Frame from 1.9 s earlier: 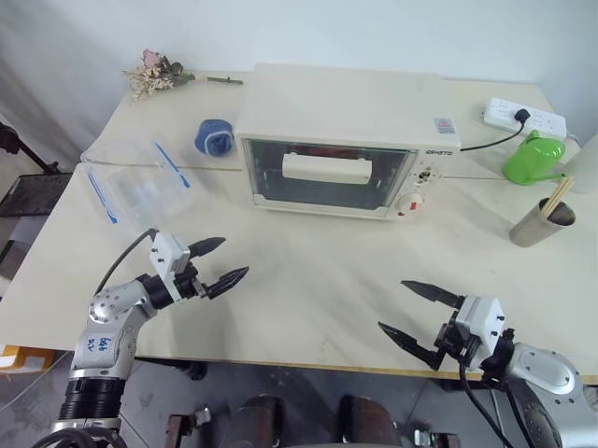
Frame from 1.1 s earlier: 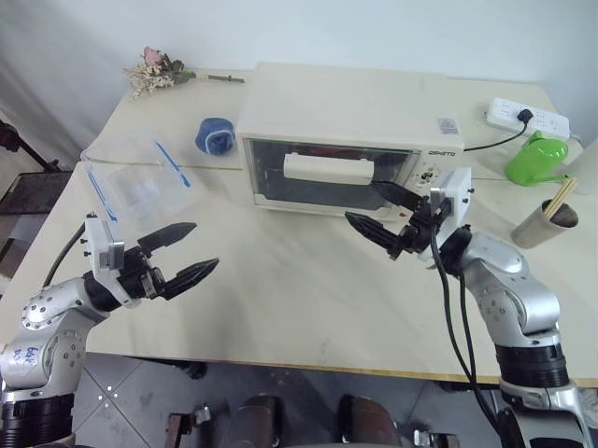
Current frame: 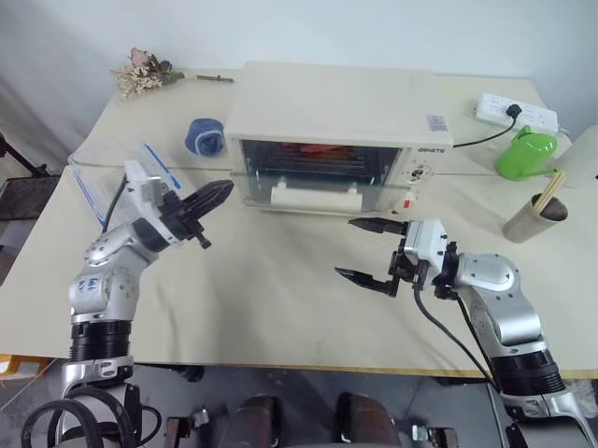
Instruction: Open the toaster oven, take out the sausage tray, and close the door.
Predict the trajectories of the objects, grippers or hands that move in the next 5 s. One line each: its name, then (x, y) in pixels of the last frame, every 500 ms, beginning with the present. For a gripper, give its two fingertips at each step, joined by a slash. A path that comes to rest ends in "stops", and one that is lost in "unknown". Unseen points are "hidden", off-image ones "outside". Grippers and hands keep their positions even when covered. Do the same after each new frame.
glass toaster oven door with white handle: (318, 194) (312, 179) (313, 175) (313, 177) (309, 202) (307, 219) (309, 243) (299, 246) stops
metal baking tray: (319, 150) (313, 151) (314, 150) (314, 150) (313, 149) (312, 149) (315, 149) (303, 149) (301, 149) (300, 149) (300, 155)
red sausage: (299, 143) (294, 144) (296, 143) (295, 142) (295, 142) (294, 142) (296, 142) (284, 142) (283, 142) (281, 142) (281, 147)
red sausage: (322, 147) (317, 147) (318, 147) (318, 146) (317, 146) (316, 146) (319, 146) (306, 146) (305, 145) (304, 145) (304, 151)
left gripper: (232, 181)/(235, 184) (218, 203)/(222, 206) (200, 206)/(214, 221) (201, 211)/(217, 228) (209, 181)/(217, 189) (246, 180)/(249, 183) (253, 227)/(256, 231) (252, 247)/(256, 255) (244, 227)/(256, 243) (236, 206)/(256, 231) (234, 181)/(258, 209)
right gripper: (349, 221)/(335, 269) (353, 224)/(336, 267) (352, 192)/(331, 229) (345, 179)/(322, 219) (338, 209)/(320, 257) (344, 232)/(329, 281) (382, 249)/(360, 290) (356, 181)/(320, 227) (330, 173)/(308, 204) (304, 165)/(296, 182) (289, 169)/(290, 174)

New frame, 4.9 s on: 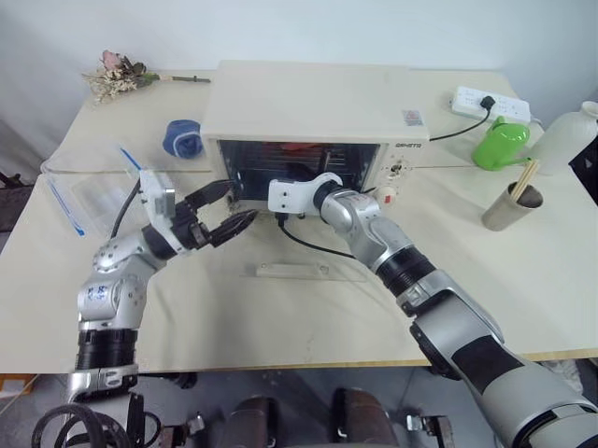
glass toaster oven door with white handle: (294, 247) (300, 246) (306, 245) (308, 245) (306, 244) (305, 244) (306, 245) (305, 247) (305, 240) (307, 229) (313, 195)
metal baking tray: (298, 149) (307, 180) (315, 210) (322, 220) (321, 223) (317, 227) (278, 247) (216, 279) (175, 281) (147, 264) (163, 260)
red sausage: (279, 142) (287, 169) (294, 196) (298, 206) (295, 210) (301, 224) (279, 245) (232, 272) (193, 273) (159, 257) (177, 254)
red sausage: (302, 145) (313, 175) (324, 206) (331, 213) (329, 214) (334, 231) (309, 245) (258, 259) (214, 255) (175, 237) (194, 235)
left gripper: (235, 181)/(259, 211) (233, 179)/(255, 201) (231, 176)/(251, 191) (248, 201)/(256, 207) (266, 212)/(267, 215) (271, 220)/(271, 223) (236, 249)/(236, 252) (182, 294)/(184, 296) (146, 308)/(149, 310) (121, 299)/(124, 301) (136, 293)/(138, 295)
right gripper: (288, 161)/(288, 167) (296, 199)/(297, 204) (304, 236)/(306, 241) (316, 247)/(318, 250) (318, 250)/(319, 254) (313, 255)/(315, 259) (331, 252)/(329, 280) (381, 254)/(376, 278) (391, 249)/(388, 258) (367, 237)/(366, 242) (372, 215)/(369, 228)

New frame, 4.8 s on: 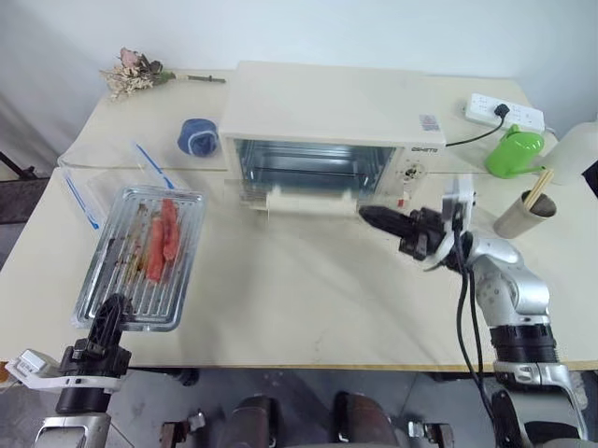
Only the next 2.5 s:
glass toaster oven door with white handle: (311, 201) (315, 187) (319, 176) (327, 175) (333, 175) (312, 175)
metal baking tray: (143, 257) (194, 266) (251, 273) (321, 274) (335, 278) (322, 277)
red sausage: (155, 248) (211, 262) (267, 273) (321, 274) (337, 282) (325, 281)
red sausage: (170, 229) (230, 245) (291, 261) (347, 275) (360, 289) (347, 289)
left gripper: (118, 294)/(121, 296) (162, 290)/(165, 293) (212, 283)/(214, 286) (274, 266)/(275, 269) (294, 263)/(294, 266) (278, 260)/(276, 264)
right gripper: (359, 208)/(359, 212) (392, 226)/(385, 252) (425, 248)/(410, 291) (454, 279)/(431, 322) (466, 285)/(438, 329) (460, 283)/(435, 326)

